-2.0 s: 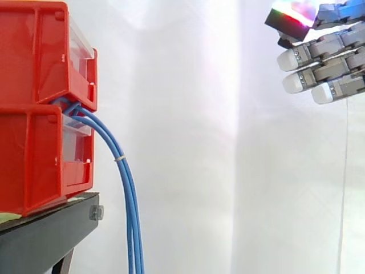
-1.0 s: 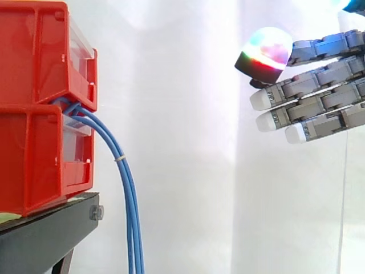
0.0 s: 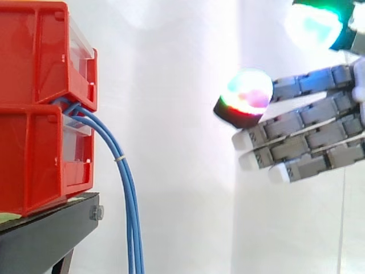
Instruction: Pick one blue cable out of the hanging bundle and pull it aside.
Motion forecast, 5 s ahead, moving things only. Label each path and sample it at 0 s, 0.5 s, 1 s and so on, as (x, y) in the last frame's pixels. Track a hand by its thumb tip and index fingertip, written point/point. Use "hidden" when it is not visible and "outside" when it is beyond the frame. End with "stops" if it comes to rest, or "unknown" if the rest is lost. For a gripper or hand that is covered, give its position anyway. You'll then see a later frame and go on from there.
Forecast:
blue cable: (128, 176) (128, 176) (128, 176) (128, 176) (129, 176) (132, 175) (135, 174) (136, 174) (141, 173) (147, 171) (154, 169)
blue cable with yellow tie: (125, 179) (125, 179) (125, 179) (125, 179) (126, 179) (128, 178) (131, 177) (132, 177) (137, 175) (143, 173) (149, 171)
blue cable: (123, 182) (123, 182) (123, 182) (123, 182) (124, 181) (125, 181) (125, 180) (125, 180) (130, 178) (137, 176) (143, 173)
five-fingered robot hand: (293, 30)/(227, 92) (253, 107)/(188, 166) (226, 132)/(163, 186) (166, 163)/(100, 220) (145, 175)/(73, 234) (140, 171)/(69, 237) (137, 161)/(69, 237) (134, 152)/(71, 227) (134, 143)/(77, 215) (136, 135)/(86, 200) (138, 126)/(94, 186)

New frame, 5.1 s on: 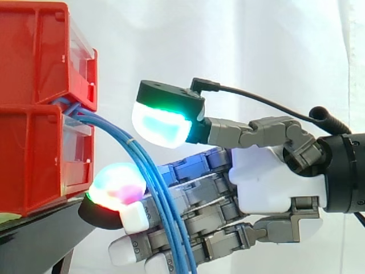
blue cable: (155, 169) (164, 156) (176, 153) (182, 150) (194, 134) (205, 116) (205, 116) (206, 116) (209, 114) (206, 116) (210, 113)
blue cable with yellow tie: (151, 171) (161, 159) (173, 155) (180, 151) (193, 135) (203, 118) (203, 119) (204, 118) (207, 115) (202, 118) (206, 116)
blue cable: (145, 173) (156, 161) (170, 156) (177, 154) (192, 135) (202, 120) (201, 121) (200, 121) (198, 121) (199, 123) (203, 119)
five-fingered robot hand: (138, 124)/(96, 183) (143, 103)/(100, 159) (153, 124)/(115, 154) (157, 108)/(122, 150) (161, 99)/(141, 123) (172, 72)/(145, 103) (173, 77)/(149, 102) (172, 78)/(151, 100) (170, 74)/(150, 98) (172, 77)/(154, 99) (178, 64)/(151, 99)

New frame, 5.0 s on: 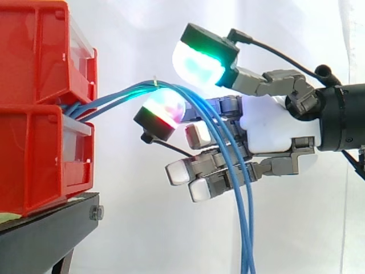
blue cable: (210, 113) (208, 115) (210, 114) (212, 115) (211, 118) (207, 133) (201, 154) (203, 164) (202, 164) (201, 163) (201, 161)
blue cable with yellow tie: (206, 116) (202, 119) (182, 129) (162, 144) (143, 163) (135, 172) (134, 173) (132, 175) stops
blue cable: (203, 119) (201, 120) (206, 135) (188, 152) (137, 173) (117, 181) (119, 181) (118, 182) (117, 182) stops
five-fingered robot hand: (178, 64)/(151, 99) (172, 75)/(156, 97) (176, 57)/(155, 94) (178, 54)/(156, 93) (177, 71)/(158, 96) (185, 104)/(170, 122) (200, 148)/(188, 164) (205, 159)/(193, 175) (208, 163)/(192, 177) (212, 168)/(192, 179) (213, 166)/(191, 177)

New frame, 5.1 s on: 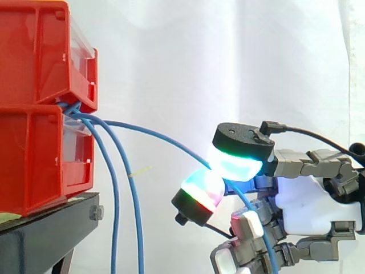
five-fingered robot hand: (213, 166)/(191, 176) (213, 166)/(191, 176) (213, 158)/(191, 176) (211, 153)/(191, 176) (208, 157)/(191, 176) (208, 160)/(192, 177) stops

